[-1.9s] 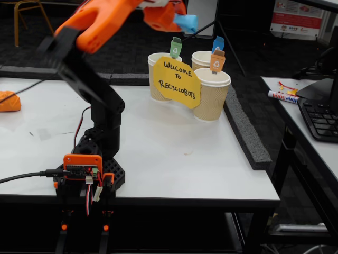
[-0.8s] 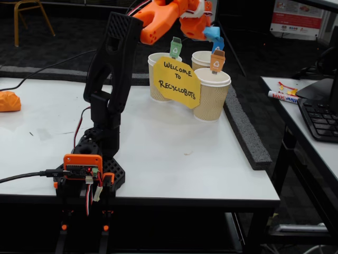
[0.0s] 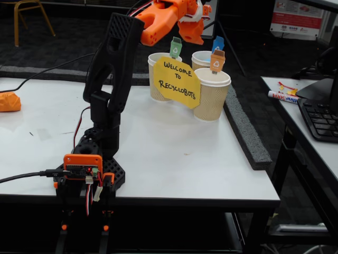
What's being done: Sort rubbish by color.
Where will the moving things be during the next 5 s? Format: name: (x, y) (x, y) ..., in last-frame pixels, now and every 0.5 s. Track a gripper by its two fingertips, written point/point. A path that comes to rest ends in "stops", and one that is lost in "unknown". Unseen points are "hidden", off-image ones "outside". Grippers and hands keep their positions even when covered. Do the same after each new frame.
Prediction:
orange robot gripper: (203, 43)/(210, 11) (194, 54)/(204, 20) (177, 39)/(181, 26) (161, 53)/(163, 45) (151, 55)/(152, 47) (124, 59)/(123, 50) (84, 66)/(80, 58) (44, 74)/(38, 65) (28, 80)/(22, 71) (18, 86)/(13, 78) (13, 91)/(8, 83)

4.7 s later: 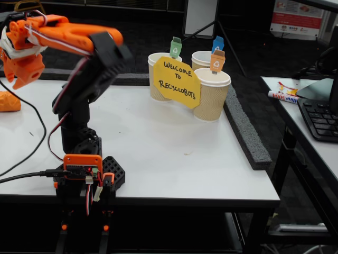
crumpled orange paper: (8, 102) (8, 101) (7, 101) (7, 101) (7, 97) (10, 75) (12, 52) (27, 40) (46, 30) hidden (142, 34)
orange robot gripper: (14, 88)/(10, 80) (12, 93)/(7, 85) (9, 99)/(4, 90) (6, 105)/(1, 94) (6, 102)/(2, 93) (9, 81)/(6, 70) (12, 60)/(10, 48) (29, 48)/(26, 36) (49, 39)/(46, 28) (111, 37)/(113, 23) (142, 43)/(146, 29)

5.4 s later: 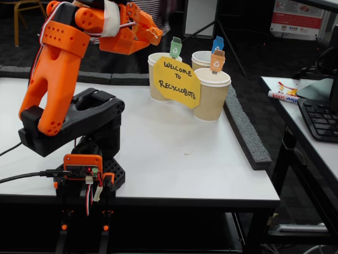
crumpled orange paper: (149, 34) (150, 35) (155, 33) (159, 33) (160, 35) (163, 35) (175, 36) (199, 41) (212, 50) (213, 57) (208, 67)
orange robot gripper: (150, 44)/(157, 30) (151, 45)/(158, 32) (155, 43)/(162, 28) (159, 42)/(165, 27) (160, 44)/(166, 30) (162, 44)/(168, 30) (175, 45)/(180, 31) (201, 51)/(205, 38) (213, 56)/(218, 45) (213, 62)/(220, 50) (208, 65)/(219, 48)

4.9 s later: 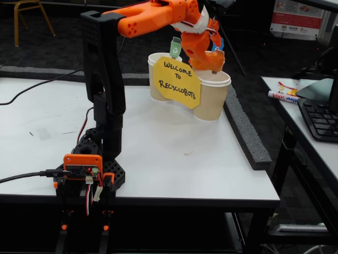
crumpled orange paper: (208, 62) (208, 83) stops
orange robot gripper: (208, 63)/(220, 47) (207, 65)/(215, 52) (199, 53)/(201, 46) (174, 53)/(176, 45) (162, 59)/(163, 51) (139, 56)/(140, 48) (85, 54)/(85, 46) (56, 59)/(54, 51) (44, 62)/(41, 53) (73, 64)/(72, 55) (124, 68)/(125, 61)

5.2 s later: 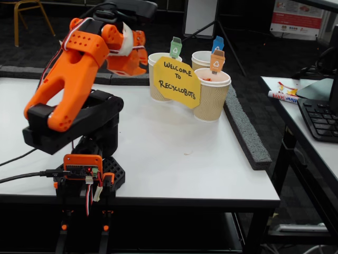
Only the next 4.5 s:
orange robot gripper: (146, 71)/(147, 64) (153, 72)/(155, 65) (132, 79)/(134, 71) (108, 103)/(109, 97) (105, 110)/(106, 104) (106, 115)/(107, 109) stops

